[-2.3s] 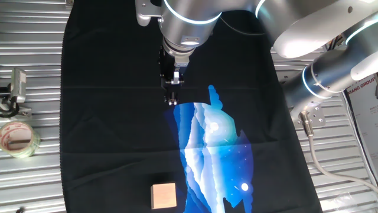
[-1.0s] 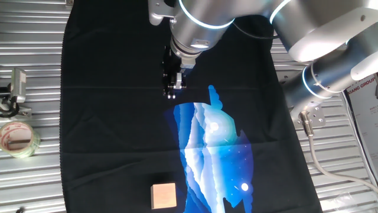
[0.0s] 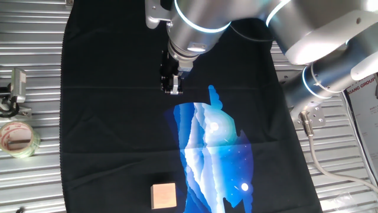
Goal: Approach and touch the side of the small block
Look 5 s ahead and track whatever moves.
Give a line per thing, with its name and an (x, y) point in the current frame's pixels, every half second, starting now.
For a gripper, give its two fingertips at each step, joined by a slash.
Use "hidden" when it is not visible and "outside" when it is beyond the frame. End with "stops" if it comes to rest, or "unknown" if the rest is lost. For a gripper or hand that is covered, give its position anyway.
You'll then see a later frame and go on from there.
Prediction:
gripper: (164, 87)/(164, 87) (165, 90)/(165, 90) (166, 91)/(166, 91) (165, 95)/(165, 95) (165, 99)/(165, 99) (165, 103)/(165, 103) stops

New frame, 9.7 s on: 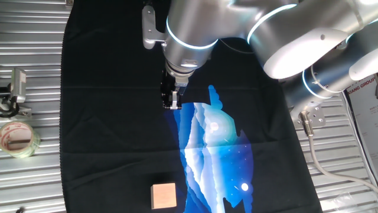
gripper: (165, 104)/(165, 104) (165, 104)/(165, 104) (166, 104)/(166, 104) (163, 109)/(163, 109) (163, 114)/(163, 114) (160, 122)/(160, 122) (161, 128)/(161, 128) (160, 135)/(160, 135) (161, 141)/(161, 141) (161, 148)/(161, 148) (161, 150)/(161, 150)

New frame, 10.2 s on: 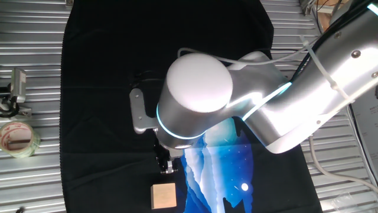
gripper: (160, 158)/(160, 158) (160, 158)/(160, 158) (160, 161)/(160, 161) (160, 167)/(160, 167) (161, 169)/(161, 169) (161, 171)/(161, 171) (162, 173)/(162, 173) (162, 174)/(162, 174) stops

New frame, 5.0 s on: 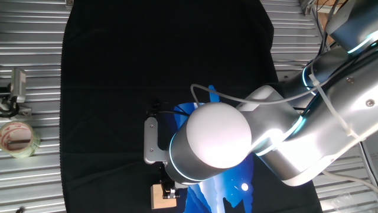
gripper: (163, 177)/(163, 177) (163, 178)/(163, 178) (163, 178)/(163, 178) (163, 178)/(163, 178) (162, 175)/(162, 175) (162, 174)/(162, 174) (165, 172)/(165, 172) (171, 169)/(171, 169) (176, 167)/(176, 167) stops

